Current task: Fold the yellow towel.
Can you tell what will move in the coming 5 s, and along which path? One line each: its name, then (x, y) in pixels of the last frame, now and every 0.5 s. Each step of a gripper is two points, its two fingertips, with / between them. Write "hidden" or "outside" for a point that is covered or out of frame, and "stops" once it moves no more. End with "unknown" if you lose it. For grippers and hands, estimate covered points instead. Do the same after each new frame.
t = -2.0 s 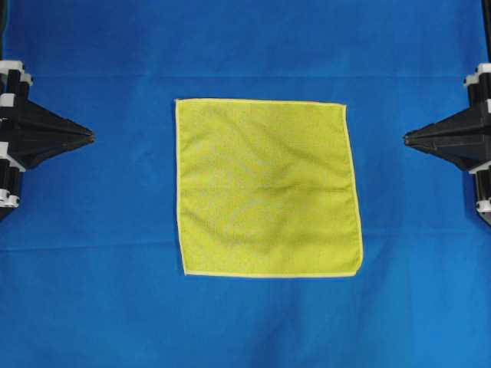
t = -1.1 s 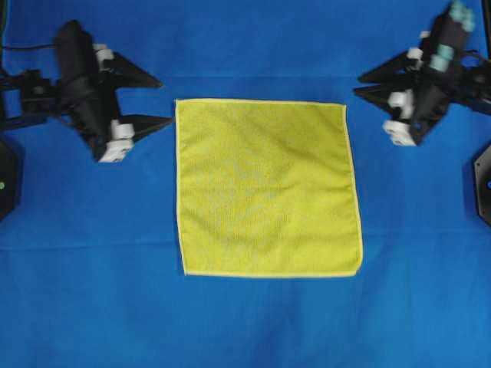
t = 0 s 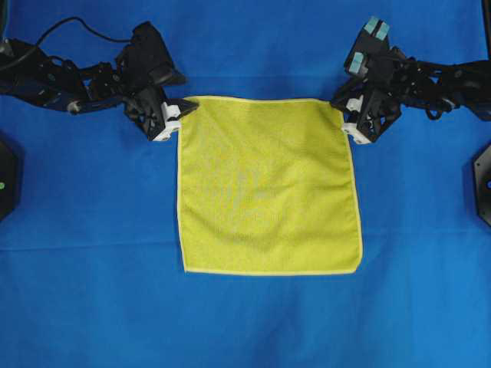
yellow towel: (267, 187) (266, 184) (265, 186) (265, 195) (266, 212) (265, 223) stops
robot's left gripper: (183, 80)/(196, 108) (186, 96)/(189, 101) (190, 84)/(192, 90) (195, 128)/(196, 134) (194, 213)/(193, 220) (195, 261)/(194, 267) (195, 260)/(193, 269) (199, 245)/(190, 281) (201, 174)/(198, 208) (196, 173)/(194, 205) (193, 185)/(192, 198)
robot's right gripper: (333, 110)/(344, 89) (335, 106)/(340, 95) (340, 94)/(346, 82) (334, 125)/(339, 112) (341, 210)/(344, 197) (348, 262)/(349, 248) (342, 268)/(343, 254) (342, 284)/(345, 239) (330, 189)/(343, 151) (335, 197)/(347, 161) (341, 195)/(347, 177)

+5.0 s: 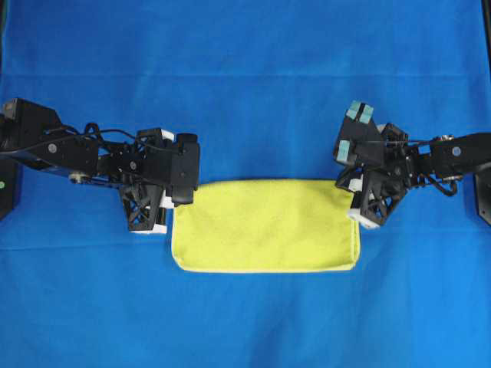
yellow towel: (265, 226) (265, 228) (270, 200) (271, 175) (281, 157) (288, 154) (296, 150) (349, 153) (325, 160) (290, 162) (284, 165)
robot's left gripper: (193, 184)/(192, 198) (196, 189)/(196, 196) (193, 176)/(192, 185) (190, 173)/(190, 183) (224, 218)/(223, 227) (273, 234)/(270, 244) (286, 237)/(283, 247) (359, 248)/(357, 257) (319, 243)/(317, 252) (252, 237)/(251, 245) (260, 234)/(257, 254)
robot's right gripper: (341, 195)/(347, 177) (342, 195)/(346, 182) (356, 170)/(361, 156) (358, 140)/(364, 126) (331, 71)/(340, 59) (285, 42)/(294, 29) (288, 42)/(297, 29) (357, 54)/(367, 42) (307, 64)/(315, 52) (260, 64)/(267, 53) (258, 70)/(264, 57)

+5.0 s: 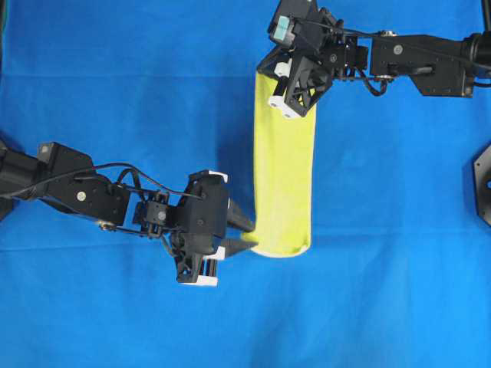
yellow towel: (284, 165) (276, 164) (266, 165) (266, 165) (266, 165) (266, 165) (266, 165) (266, 163) (266, 159) (274, 143) (274, 142)
robot's left gripper: (259, 235)/(257, 254) (256, 220)/(249, 271) (213, 200)/(203, 255) (149, 137)/(143, 194) (139, 130)/(134, 186) (175, 92)/(180, 144) (232, 57)/(247, 99) (232, 52)/(249, 88) (236, 70)/(240, 79) (242, 59)/(244, 66) (239, 56)/(241, 64)
robot's right gripper: (258, 70)/(264, 57) (249, 81)/(265, 43) (280, 95)/(296, 53) (341, 140)/(350, 95) (349, 148)/(356, 104) (332, 94)/(350, 55) (304, 87)/(323, 54) (292, 100)/(309, 70) (299, 90)/(306, 79) (307, 68)/(315, 56) (310, 67)/(319, 55)

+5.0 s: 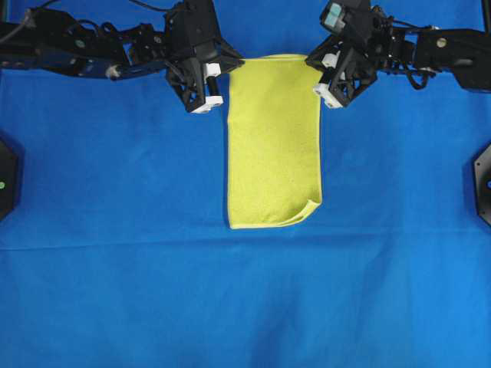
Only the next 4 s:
yellow towel: (274, 142) (274, 164) (274, 182) stops
robot's left gripper: (239, 56)/(241, 64) (230, 140)/(230, 148) (228, 196)/(227, 204) (229, 205)/(228, 213) (235, 192)/(228, 233) (228, 181)/(222, 224) (188, 150)/(182, 199) (113, 127)/(108, 178) unknown
robot's right gripper: (310, 67)/(319, 54) (317, 139)/(323, 124) (317, 188)/(321, 173) (315, 196)/(320, 181) (307, 214)/(316, 175) (310, 216)/(317, 175) (360, 173)/(364, 126) (428, 152)/(431, 104) unknown

